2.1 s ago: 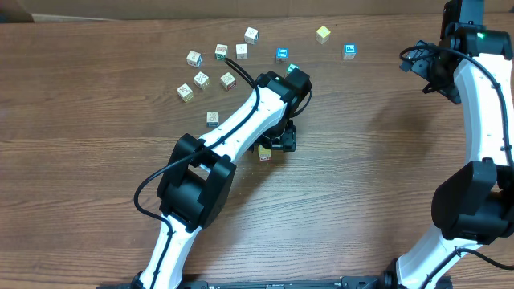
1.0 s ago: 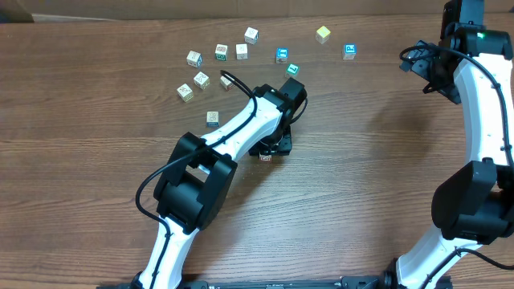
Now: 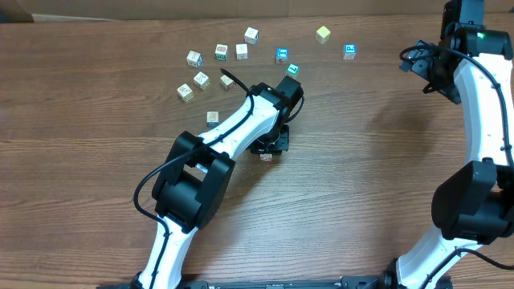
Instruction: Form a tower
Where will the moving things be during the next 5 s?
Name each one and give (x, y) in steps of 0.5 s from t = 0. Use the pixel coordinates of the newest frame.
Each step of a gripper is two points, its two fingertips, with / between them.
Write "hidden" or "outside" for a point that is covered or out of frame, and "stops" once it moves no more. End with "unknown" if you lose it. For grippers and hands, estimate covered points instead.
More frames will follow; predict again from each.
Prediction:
robot's left gripper: (262, 152)/(270, 152) (262, 152)/(269, 151) (258, 152)/(273, 151) (257, 147)/(281, 144) (245, 122)/(280, 118) (208, 108)/(241, 104) (205, 119)/(230, 116) (210, 121)/(225, 120) (212, 119)/(224, 118) (212, 118)/(225, 117) (213, 121)/(221, 121)

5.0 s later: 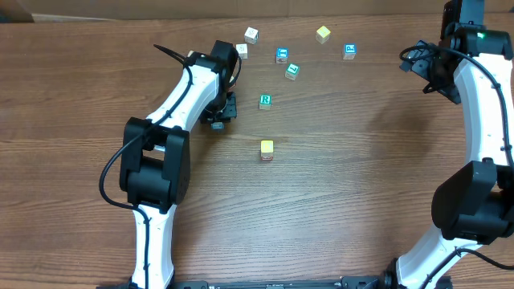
white block with blue side: (217, 121) (213, 115) (213, 116) (219, 111) (247, 114) (274, 130) (274, 138) (272, 140) (270, 142) stops
robot's left gripper: (213, 121)/(221, 121) (210, 109)/(216, 109) (204, 116)/(212, 116) (215, 107)/(223, 107) (246, 112)/(254, 111) (273, 130)/(280, 130) (271, 137)/(278, 137) (268, 137)/(275, 137) (268, 141)/(274, 140) (265, 144)/(271, 144) (262, 141)/(269, 141)

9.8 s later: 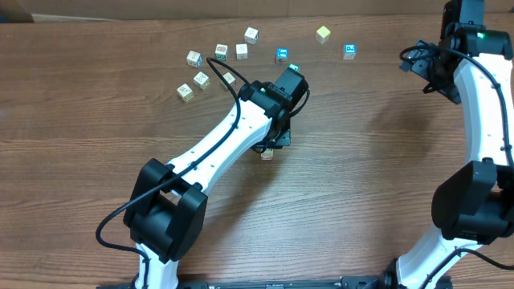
robot's left gripper: (261, 141)/(271, 141) (261, 142)/(270, 142) (259, 143)/(269, 144) (261, 142)/(271, 142) (262, 141)/(273, 141) (253, 141)/(281, 141) (250, 145)/(282, 146) (253, 149)/(279, 149) (256, 146)/(279, 146) (256, 150)/(276, 149) (258, 150)/(272, 149)

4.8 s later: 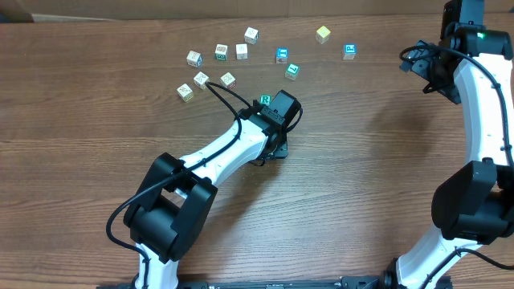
green letter R block: (265, 102) (265, 102) (265, 102) (265, 102) (265, 102) (265, 102) (267, 104) (258, 109) (241, 114) (232, 115) (223, 117)
robot's left gripper: (258, 150)/(275, 149) (259, 150)/(270, 149) (247, 149)/(282, 148) (260, 62)/(295, 63) (250, 23)/(250, 23) (252, 75)/(277, 75) (265, 103)/(276, 104) (260, 108)/(267, 109) (232, 115)/(239, 116) (213, 112)/(222, 113) (212, 112)/(224, 113)

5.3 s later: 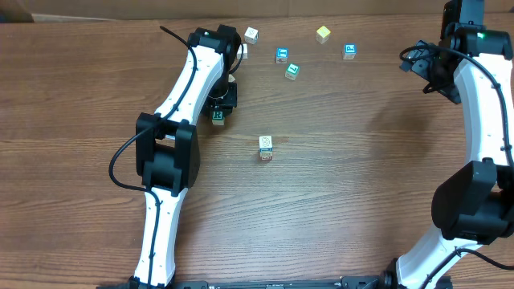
robot's left gripper: (211, 115)/(223, 115) (216, 115)/(227, 115) (216, 117)/(228, 118) (216, 117)/(228, 117) (217, 117)/(227, 117) (220, 109)/(229, 109) (229, 98)/(239, 97) (269, 124)/(277, 123) (264, 136)/(271, 136) stops

